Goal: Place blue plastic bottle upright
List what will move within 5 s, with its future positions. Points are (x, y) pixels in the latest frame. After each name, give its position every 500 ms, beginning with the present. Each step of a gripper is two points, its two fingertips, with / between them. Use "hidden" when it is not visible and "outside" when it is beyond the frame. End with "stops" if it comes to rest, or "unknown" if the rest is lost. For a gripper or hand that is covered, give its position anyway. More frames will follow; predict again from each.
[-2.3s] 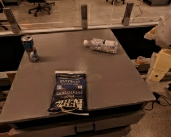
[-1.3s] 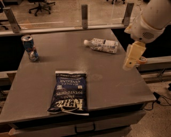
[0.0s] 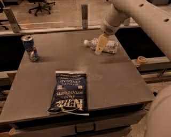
clear plastic water bottle: (102, 45) (102, 45) (102, 45) (101, 45) (100, 43) (100, 39) (104, 30) (103, 28) (108, 32) (114, 36) (118, 38)
robot gripper: (98, 53)/(102, 30) (95, 54)/(99, 34) (95, 54)/(99, 38) (95, 51)/(98, 40) (94, 48)/(97, 39) (94, 44)/(96, 35) (98, 35)/(100, 24) (98, 33)/(100, 23) (103, 36)/(105, 27) (109, 39)/(110, 31) (112, 41)/(114, 34)

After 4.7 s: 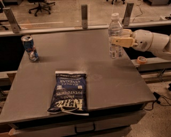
clear plastic water bottle: (116, 37) (118, 39) (118, 43) (117, 45) (117, 44) (112, 46) (98, 49) (99, 54) (100, 56) stops
robot gripper: (111, 40)/(112, 32) (112, 43)/(114, 35) (113, 46)/(114, 38) (113, 47)/(115, 39) (112, 47)/(114, 39) (116, 52)/(117, 36) (122, 61)/(124, 36) (121, 61)/(123, 36) (116, 59)/(119, 35) (112, 59)/(114, 35) (110, 62)/(110, 38)

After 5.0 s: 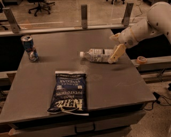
clear plastic water bottle: (100, 55) (98, 55) (95, 56) (94, 54) (92, 52) (93, 52) (94, 55) (93, 54) (93, 52) (91, 48) (86, 39)
robot gripper: (110, 62)/(110, 38) (106, 66)/(105, 42) (103, 68)/(100, 45) (100, 66)/(97, 44) (94, 61)/(90, 39) (91, 61)/(88, 40) (90, 62)/(87, 41) (89, 61)/(88, 46) (88, 59)/(88, 47) (86, 54)/(87, 44) (81, 44)/(83, 35)

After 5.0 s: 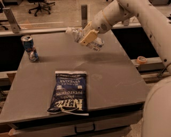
clear plastic water bottle: (86, 39) (81, 31) (81, 31) (87, 31) (99, 31) (109, 32) (112, 33) (111, 37) (112, 41) (112, 44) (112, 47)
robot gripper: (81, 44)/(83, 35) (76, 36)/(78, 26) (76, 35)/(78, 26) (81, 36)/(84, 27) (93, 36)/(95, 27) (102, 36)/(105, 27) (106, 37)/(108, 29) (105, 40)/(108, 32) (106, 43)/(108, 35) (107, 46)/(109, 38) (107, 48)/(110, 40)

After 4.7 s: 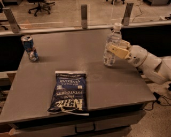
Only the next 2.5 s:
robot gripper: (107, 47)/(110, 39) (107, 48)/(110, 41) (107, 49)/(110, 41) (109, 52)/(112, 41) (112, 59)/(118, 37) (132, 54)/(142, 30)

